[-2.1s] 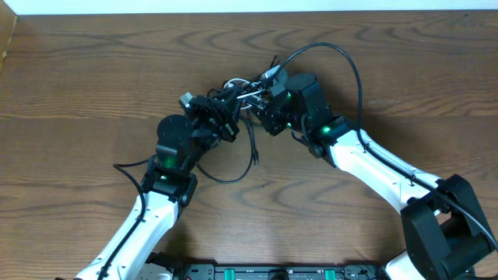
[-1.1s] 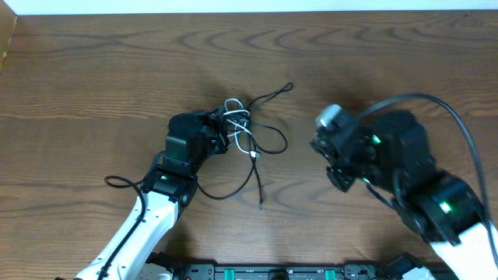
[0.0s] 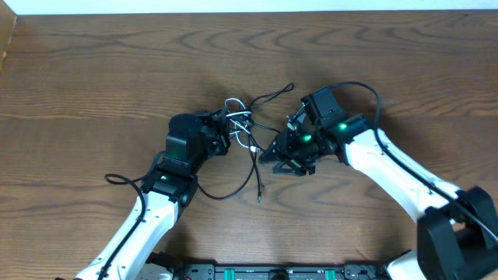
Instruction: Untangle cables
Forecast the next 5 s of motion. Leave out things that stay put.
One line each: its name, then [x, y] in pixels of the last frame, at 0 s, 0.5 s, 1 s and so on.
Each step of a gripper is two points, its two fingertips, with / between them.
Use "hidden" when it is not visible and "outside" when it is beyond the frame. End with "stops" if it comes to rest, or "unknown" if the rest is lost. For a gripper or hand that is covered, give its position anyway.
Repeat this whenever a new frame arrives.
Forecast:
black cable: [251, 138] [249, 135] [244, 128] [240, 124] [239, 126] [238, 127] [237, 128] [236, 134] [235, 139] stops
white cable: [240, 123] [238, 122] [233, 107] [234, 102] [234, 106] [233, 109] [233, 113] [227, 122] [221, 130] stops
robot's left gripper: [226, 110]/[225, 108] [226, 110]/[226, 108] [228, 110]/[227, 109] [240, 111]/[239, 110] [246, 115]/[246, 114] [247, 121]/[247, 120] [251, 124]/[251, 122] [234, 110]/[233, 109] [207, 116]/[206, 114] [206, 120]/[205, 114] [205, 121]/[205, 120]
robot's right gripper: [260, 159]/[271, 168] [241, 138]/[252, 155] [243, 111]/[251, 133] [245, 106]/[250, 130] [250, 99]/[253, 123] [248, 99]/[251, 122] [245, 113]/[245, 113] [261, 156]/[261, 156] [285, 145]/[285, 145] [286, 141]/[292, 142] [284, 141]/[294, 142]

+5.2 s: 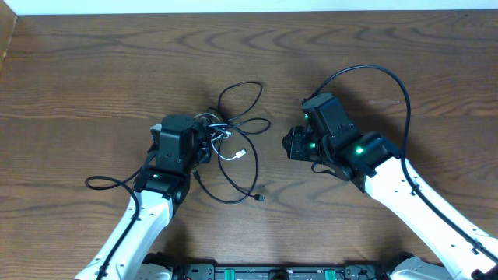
black cable: [235, 140] [237, 141] [246, 140] [252, 137] [253, 136] [252, 134] [250, 131] stops
white cable: [219, 134] [223, 134] [238, 130] [251, 124] [254, 121] [252, 120] [247, 112] [248, 110] [249, 111] [250, 113] [250, 119]
robot's left gripper: [205, 121]/[205, 120] [210, 123]/[210, 121] [231, 116]/[231, 115] [242, 109]/[241, 107] [243, 109]/[242, 108] [243, 110]/[242, 109] [244, 111]/[244, 110] [246, 113]/[246, 112] [250, 116]/[250, 115] [252, 118]/[252, 116] [244, 116]/[244, 114]
robot's right gripper: [284, 141]/[294, 142] [284, 141]/[294, 142] [286, 143]/[297, 150] [277, 147]/[290, 162] [264, 152]/[275, 169] [279, 122]/[286, 145] [262, 116]/[268, 140] [266, 110]/[269, 135] [257, 103]/[257, 124] [251, 107]/[251, 107] [265, 125]/[265, 125]

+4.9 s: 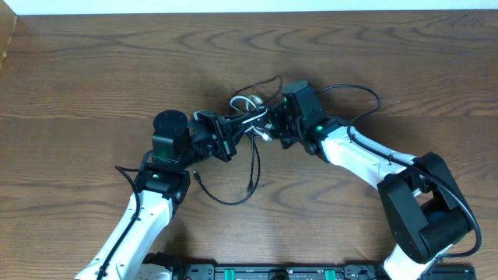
black cable: [250, 129] [244, 142] [248, 143] [242, 134] [235, 135] [232, 137] stops
white cable: [251, 114] [249, 138] [240, 131] [240, 119] [230, 128] [225, 133] [224, 134] [223, 139] stops
robot's left gripper: [249, 116]/[249, 115] [224, 120]/[224, 118] [223, 113]/[222, 111] [235, 103]/[240, 99] [208, 164]/[220, 154] [207, 167]/[229, 153] [229, 169]/[255, 164] [236, 135]/[259, 131] [226, 132]/[250, 122] [209, 138]/[236, 124] [176, 170]/[198, 141]
robot's right gripper: [263, 123]/[263, 123] [259, 128]/[259, 128] [277, 153]/[294, 149] [300, 139]/[325, 144] [301, 139]/[330, 146] [293, 140]/[325, 146] [293, 140]/[325, 147] [292, 140]/[326, 148] [293, 142]/[327, 150] stops

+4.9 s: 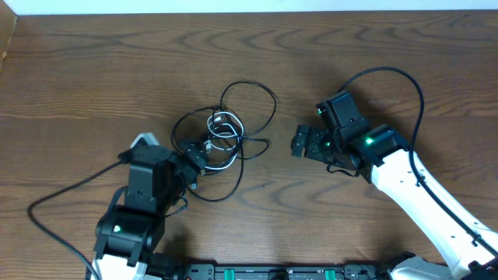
black cable: [229, 138] [229, 138] [229, 138] [251, 130] [265, 140] [265, 140] [274, 142] [291, 154] stops
white cable: [223, 139] [223, 139] [224, 138] [255, 127] [267, 140] [266, 142] [283, 143] [302, 149] [301, 144] stops
robot's left gripper: [177, 168]/[201, 142] [198, 184]/[212, 150] [224, 187]/[222, 152] [242, 146]/[244, 143] [248, 157]/[252, 155] [248, 158]/[253, 155] [237, 162]/[259, 149] [259, 149]/[278, 139] [272, 136]/[283, 123] [300, 152]/[305, 125] [303, 147]/[304, 127]
robot's right gripper: [293, 143]/[329, 153] [292, 141]/[328, 150] [294, 146]/[329, 156] [293, 145]/[329, 155] [284, 147]/[317, 153] [288, 141]/[288, 141] [305, 113]/[305, 113] [304, 110]/[304, 110] stops

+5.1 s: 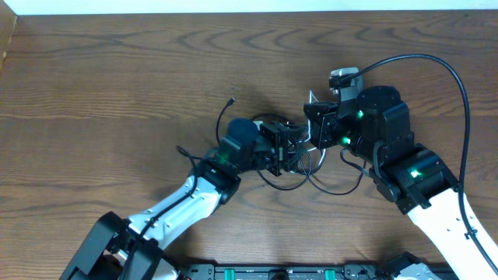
black cable: [291, 152] [291, 152] [291, 151] [292, 152] [293, 153] [293, 153] [292, 153] [284, 149] [274, 138] [277, 126] [280, 128]
white cable: [304, 144] [305, 145] [305, 144] [307, 154] [307, 161] [306, 160] [303, 155] [290, 139] [277, 117] [284, 103] [286, 119]
robot's left gripper: [307, 148]/[307, 129] [310, 144]/[310, 134] [311, 139]/[311, 129] [312, 134]/[312, 126] [303, 165]/[305, 147] [269, 168]/[277, 153] [257, 181]/[266, 166] [255, 182]/[267, 163] [255, 183]/[267, 163] [252, 182]/[256, 177] [226, 188]/[239, 171]
robot's right gripper: [306, 107]/[306, 107] [307, 108]/[307, 108] [307, 108]/[307, 108] [307, 109]/[307, 109] [309, 117]/[313, 117] [319, 135]/[333, 140] [300, 131]/[311, 137] [250, 98]/[253, 89] [263, 91]/[260, 79] [322, 10]/[323, 9] [350, 71]/[358, 72]

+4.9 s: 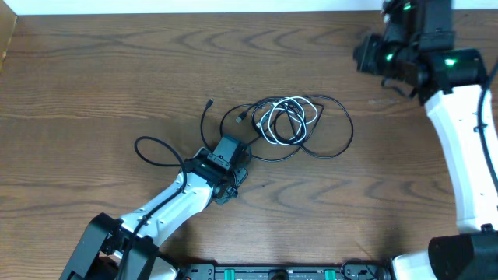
black cable: [280, 128] [280, 128] [280, 128] [280, 128] [280, 128] [282, 128] [283, 129] [277, 128] [272, 127] [259, 125] [252, 109]
white cable: [286, 119] [286, 119] [286, 119] [286, 119] [285, 119] [286, 120] [288, 120] [286, 119] [284, 117] [275, 112] [261, 84]
robot's left gripper: [229, 188]/[239, 175] [207, 199]/[227, 176] stops
robot's right gripper: [355, 56]/[362, 58] [284, 115]/[299, 110] [254, 147]/[269, 139] [254, 130]/[263, 126] [254, 128]/[264, 125] [260, 128]/[261, 128] [263, 126]/[269, 125] [267, 126]/[267, 126] [266, 115]/[266, 115] [252, 110]/[252, 110] [264, 68]/[264, 68]

